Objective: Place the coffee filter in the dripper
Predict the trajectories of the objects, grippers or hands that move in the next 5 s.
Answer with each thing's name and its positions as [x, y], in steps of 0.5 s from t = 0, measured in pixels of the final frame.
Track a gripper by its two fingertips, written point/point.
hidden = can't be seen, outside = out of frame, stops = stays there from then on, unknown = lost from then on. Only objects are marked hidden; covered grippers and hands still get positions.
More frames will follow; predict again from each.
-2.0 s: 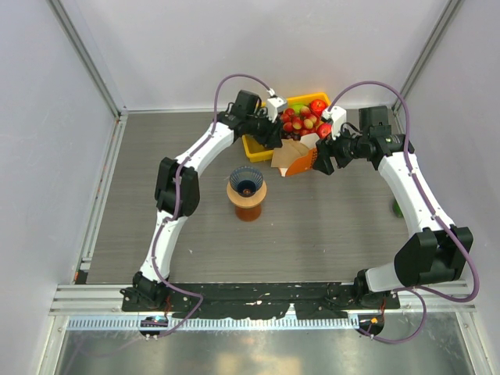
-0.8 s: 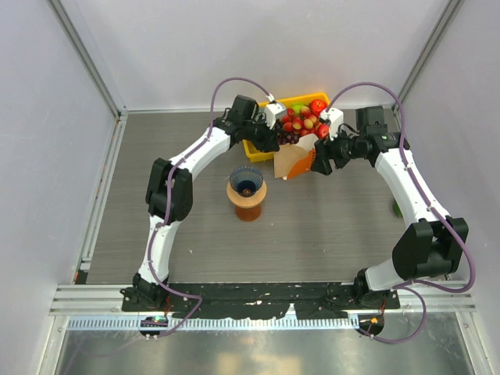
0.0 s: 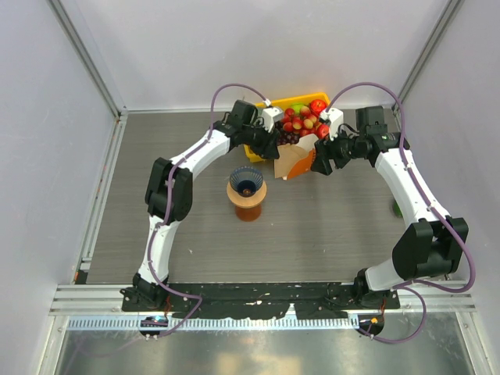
brown paper coffee filter: [289, 159] [289, 159] [290, 159] [288, 160] [286, 160] [286, 155] [285, 153] [285, 152] [285, 151] [286, 147] [288, 135]
robot's left gripper: [274, 152]/[279, 157] [274, 151]/[280, 156] [277, 154]/[278, 154] [274, 159]/[274, 159] [273, 153]/[273, 153] [271, 148]/[271, 148] [271, 146]/[272, 147] [272, 146]/[272, 146] [272, 145]/[272, 145] [262, 132]/[271, 147] [251, 116]/[262, 139]
robot's right gripper: [312, 168]/[325, 157] [312, 168]/[325, 157] [312, 168]/[325, 157] [312, 168]/[325, 157] [311, 168]/[324, 155] [308, 159]/[322, 142] [297, 159]/[308, 139] [289, 155]/[295, 141] [292, 149]/[292, 148] [293, 149]/[293, 148] [298, 137]/[298, 136]

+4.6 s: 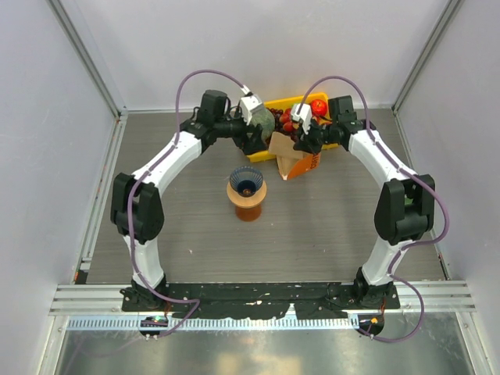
brown paper coffee filter: [287, 146] [288, 131] [288, 159] [287, 195] [269, 259] [271, 272] [274, 258] [284, 199] [279, 161] [284, 157] [283, 161]
robot's left gripper: [256, 131]/[267, 147] [254, 116]/[264, 142] [276, 147]/[281, 171] [279, 193]/[279, 194] [254, 266]/[254, 266] [267, 272]/[267, 272] [274, 266]/[269, 266] [217, 159]/[225, 195] [245, 174]/[254, 211] [272, 160]/[276, 187] [278, 167]/[280, 176]
robot's right gripper: [294, 148]/[294, 147] [300, 134]/[300, 134] [303, 163]/[303, 163] [305, 208]/[306, 179] [311, 246]/[304, 212] [296, 271]/[283, 242] [279, 262]/[279, 262] [299, 198]/[299, 197] [290, 166]/[290, 166] stops

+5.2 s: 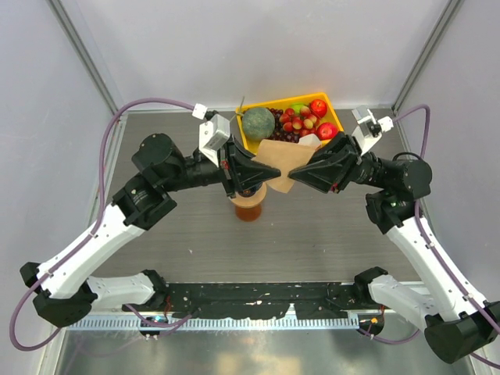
brown paper coffee filter: [283, 163] [275, 181] [267, 198] [262, 207] [269, 205] [283, 204] [276, 211] [267, 215] [258, 218] [253, 218] [252, 217]
robot's left gripper: [281, 170]/[281, 171] [269, 199]/[269, 199] [264, 205]/[264, 206] [260, 212]/[260, 213] [237, 176]/[242, 208] [207, 181]/[213, 215] [212, 185]/[216, 219] [230, 197]/[227, 221] [234, 207]/[233, 221] [238, 209]/[237, 218] [238, 209]/[238, 213]
robot's right gripper: [290, 173]/[289, 166] [289, 204]/[286, 164] [279, 204]/[278, 201] [275, 220]/[270, 198] [281, 200]/[281, 199] [295, 206]/[295, 205] [291, 212]/[291, 211] [268, 215]/[268, 214] [262, 218]/[262, 217] stops

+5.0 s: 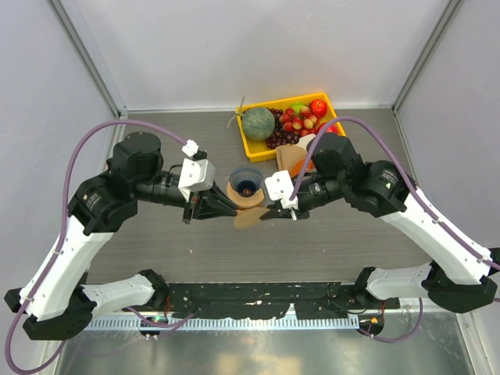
brown paper coffee filter: [252, 217] [249, 217] [245, 216] [244, 209] [241, 209] [239, 207] [238, 206] [236, 204] [239, 190] [238, 179] [236, 179]
robot's left gripper: [238, 209]/[238, 213] [238, 205]/[238, 212] [238, 200]/[239, 215] [240, 208]/[240, 209] [238, 207]/[238, 207] [242, 194]/[243, 218] [242, 195]/[243, 205] [246, 194]/[248, 205] [245, 192]/[245, 192] [248, 184]/[248, 184] [247, 181]/[247, 181]
robot's right gripper: [261, 217]/[260, 216] [257, 217]/[257, 216] [254, 217]/[254, 216] [253, 218]/[251, 210] [257, 212]/[257, 211] [256, 212]/[256, 212] [255, 213]/[254, 212] [251, 212]/[251, 211] [266, 208]/[263, 172] [259, 190]/[261, 152] [256, 187]/[256, 164]

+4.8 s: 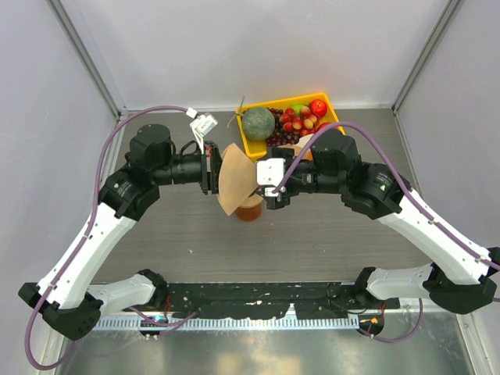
brown paper coffee filter: [237, 179] [236, 179] [237, 180] [239, 187] [240, 204] [239, 200] [234, 180] [221, 149] [217, 137] [219, 136] [224, 135]
robot's left gripper: [248, 182]/[248, 183] [247, 182]/[247, 182] [247, 182]/[248, 183] [244, 181]/[250, 189] [237, 181]/[240, 204] [240, 193]/[241, 197] [236, 177]/[236, 178] [216, 137]/[217, 136] [213, 133]/[214, 132] [218, 134]/[219, 133] [218, 141]/[221, 138]
robot's right gripper: [257, 191]/[257, 161] [256, 183]/[256, 168] [256, 182]/[255, 174] [257, 186]/[256, 182] [259, 207]/[259, 205] [259, 207]/[258, 204] [260, 206]/[263, 169] [251, 157]/[272, 136] [230, 142]/[257, 127] [232, 145]/[252, 133] [243, 134]/[244, 134]

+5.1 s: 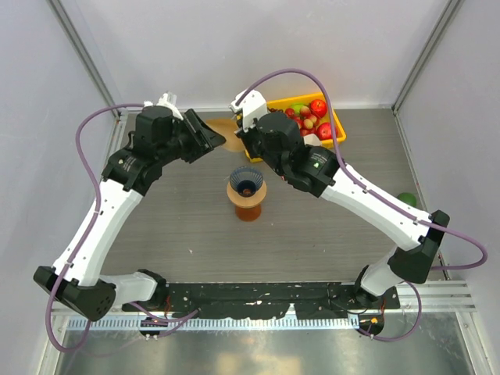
brown paper coffee filter: [225, 134] [233, 140] [235, 145] [235, 148] [232, 148] [229, 147] [225, 145] [228, 142] [233, 140] [236, 135] [236, 135]
robot's left gripper: [211, 146]/[223, 138] [196, 136]/[220, 139] [209, 135]/[228, 142] [212, 133]/[229, 140] [205, 132]/[225, 141] [215, 138]/[221, 141] [216, 142]/[217, 142] [218, 136]/[219, 136] [221, 137]/[224, 138] [199, 132]/[227, 134] [211, 129]/[232, 127]
robot's right gripper: [244, 131]/[245, 131] [252, 135]/[253, 134] [247, 144]/[247, 143] [244, 141]/[244, 141] [242, 145]/[243, 144] [242, 143]/[242, 142] [237, 144]/[252, 131] [236, 145]/[252, 136] [243, 137]/[244, 137] [250, 132]/[251, 131] [248, 129]/[249, 128]

